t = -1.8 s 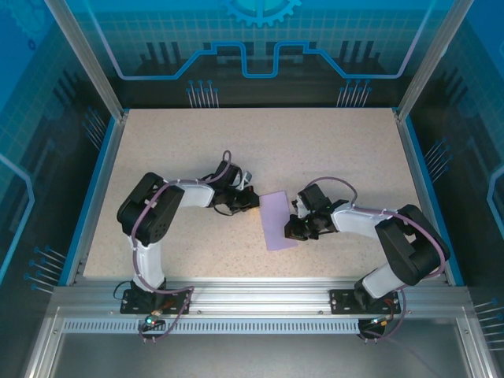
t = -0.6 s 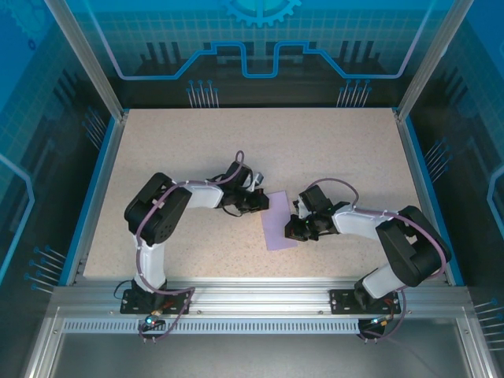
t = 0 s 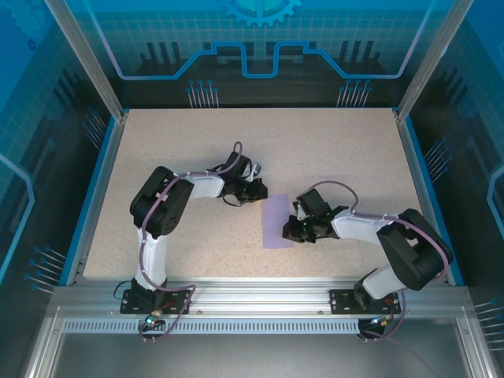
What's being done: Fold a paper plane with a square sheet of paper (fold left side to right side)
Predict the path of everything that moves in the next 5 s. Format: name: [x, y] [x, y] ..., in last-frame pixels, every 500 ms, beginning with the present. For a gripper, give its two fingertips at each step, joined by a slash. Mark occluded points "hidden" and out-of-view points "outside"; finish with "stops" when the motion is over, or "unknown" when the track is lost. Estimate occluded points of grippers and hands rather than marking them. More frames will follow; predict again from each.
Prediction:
robot's left gripper: [265, 197]/[266, 197] [259, 189]/[262, 188] [251, 191]/[256, 190] [261, 221]/[266, 219] [262, 224]/[267, 223] [263, 224]/[267, 223] [263, 224]/[267, 223] [261, 222]/[270, 220] [257, 215]/[270, 219] [279, 237]/[292, 252] [281, 235]/[295, 252]
robot's right gripper: [284, 237]/[285, 237] [281, 236]/[282, 237] [279, 226]/[290, 228] [288, 220]/[306, 224] [286, 226]/[304, 231] [283, 231]/[297, 236] [281, 232]/[294, 237] [279, 226]/[289, 231] [279, 221]/[289, 227] [277, 212]/[286, 218] [277, 212]/[286, 218]

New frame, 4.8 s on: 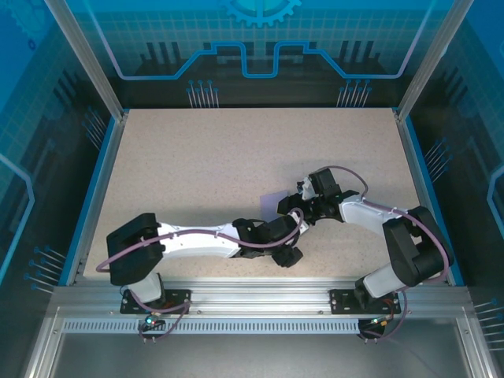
robot's left gripper: [282, 237]/[296, 254] [282, 233]/[293, 246] [285, 238]/[287, 240] [282, 237]/[282, 238] [277, 232]/[277, 233] [273, 229]/[274, 229] [268, 229]/[268, 229] [267, 227]/[267, 227] stops
robot's right gripper: [277, 212]/[286, 218] [277, 213]/[286, 219] [278, 214]/[287, 220] [282, 203]/[293, 209] [296, 224]/[302, 227] [290, 246]/[291, 246] stops

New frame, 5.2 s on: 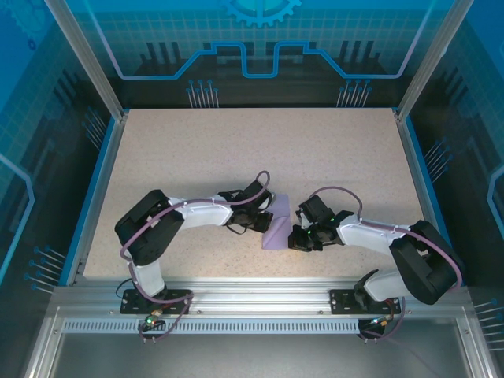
robot's left gripper: [265, 225]/[266, 225] [266, 225]/[267, 225] [267, 225]/[268, 225] [267, 225]/[268, 225] [267, 225]/[268, 225] [267, 225]/[268, 226] [267, 225]/[268, 226] [265, 224]/[270, 226] [266, 222]/[273, 225] [273, 238]/[278, 239] [270, 245]/[276, 246]
robot's right gripper: [290, 246]/[291, 246] [290, 246]/[291, 246] [291, 246]/[292, 246] [283, 227]/[284, 227] [276, 222]/[277, 222] [277, 225]/[277, 225] [279, 228]/[279, 228] stops

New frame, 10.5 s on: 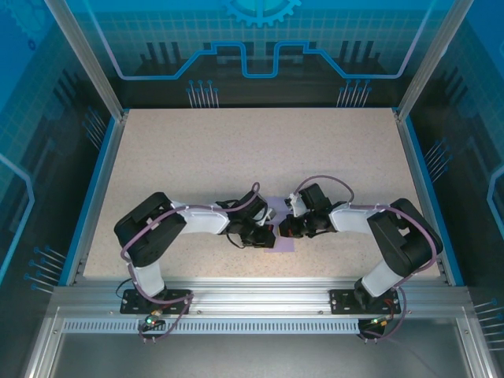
purple paper sheet: [277, 224] [279, 224] [279, 224] [278, 225] [278, 225] [278, 225] [278, 225] [278, 208] [281, 170] [269, 163] [265, 165]
robot's left gripper: [272, 247]/[273, 247] [273, 247]/[273, 247] [273, 247]/[273, 247] [268, 242]/[276, 242] [261, 227]/[273, 227] [267, 227]/[268, 227] [264, 225]/[266, 225] [252, 218]/[266, 219] [235, 191]/[251, 192] [249, 181]/[258, 186] [257, 181]/[260, 184]
robot's right gripper: [280, 233]/[280, 233] [287, 229]/[287, 229] [291, 225]/[291, 225] [293, 215]/[296, 216] [296, 214]/[307, 216] [290, 227]/[303, 230] [275, 227]/[285, 229] [276, 223]/[276, 223] [285, 181]/[285, 181] [273, 176]/[273, 175] [269, 178]/[270, 177]

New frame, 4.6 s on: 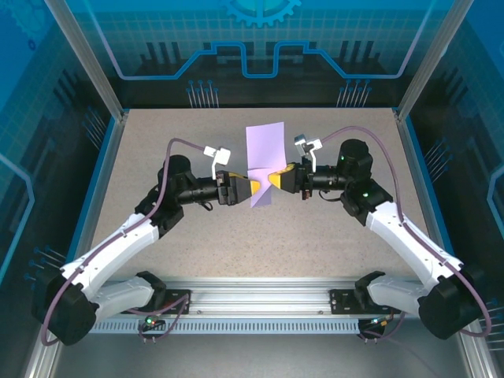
purple paper sheet: [266, 163] [265, 165] [259, 172] [247, 183] [239, 205] [234, 220] [239, 225] [252, 223] stops
robot's left gripper: [251, 181]/[259, 185] [257, 181]/[260, 183] [255, 186]/[256, 187] [243, 199]/[244, 199] [233, 213]/[234, 214] [232, 225]/[233, 225] [244, 230]/[244, 231] [255, 229]/[265, 232] [248, 212]/[266, 212] [219, 226]/[239, 220] [223, 230]/[240, 221]
robot's right gripper: [271, 177]/[271, 177] [269, 178]/[270, 177] [279, 181]/[282, 177] [305, 192]/[329, 191] [320, 205]/[349, 206] [324, 209]/[352, 210] [321, 214]/[348, 215] [318, 214]/[345, 215] [306, 216]/[332, 216] [276, 213]/[286, 213] [264, 203]/[268, 203]

